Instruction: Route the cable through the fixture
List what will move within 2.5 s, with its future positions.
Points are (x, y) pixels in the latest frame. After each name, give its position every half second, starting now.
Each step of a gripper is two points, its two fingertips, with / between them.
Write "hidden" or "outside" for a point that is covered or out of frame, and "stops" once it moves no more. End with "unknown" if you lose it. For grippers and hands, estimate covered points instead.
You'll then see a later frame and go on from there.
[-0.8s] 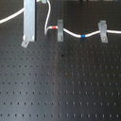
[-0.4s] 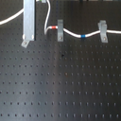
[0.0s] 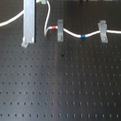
white cable with colored bands: (47, 29) (46, 33) (45, 37) (44, 39) (46, 35) (48, 30)
robot gripper: (44, 4)/(44, 2) (43, 7)/(43, 5) (38, 9)/(39, 7) (32, 14)/(33, 11) (27, 18)/(28, 16) (22, 23)/(24, 20)

